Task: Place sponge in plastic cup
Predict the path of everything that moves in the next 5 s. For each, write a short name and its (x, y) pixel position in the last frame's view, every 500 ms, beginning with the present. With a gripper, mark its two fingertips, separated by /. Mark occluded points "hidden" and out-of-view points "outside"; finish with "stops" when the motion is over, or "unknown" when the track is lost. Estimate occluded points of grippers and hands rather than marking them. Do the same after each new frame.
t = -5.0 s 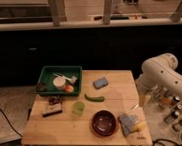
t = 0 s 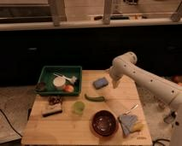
robot's right gripper: (114, 88)/(105, 73) (112, 88)/(102, 73) (110, 88)/(101, 75) (110, 89)/(100, 75) (109, 89)/(100, 76) (110, 89)/(100, 76) (110, 89)/(100, 77) stops

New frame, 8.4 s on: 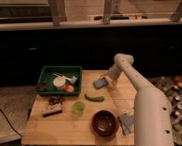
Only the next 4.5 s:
robot's right gripper: (113, 89)/(102, 78) (113, 89)/(102, 78) (113, 89)/(102, 78) (112, 89)/(102, 79) (112, 89)/(103, 79) (113, 89)/(102, 78) (112, 89)/(100, 78) (108, 90)/(98, 79) (105, 88)/(100, 83) (103, 86)/(102, 85)

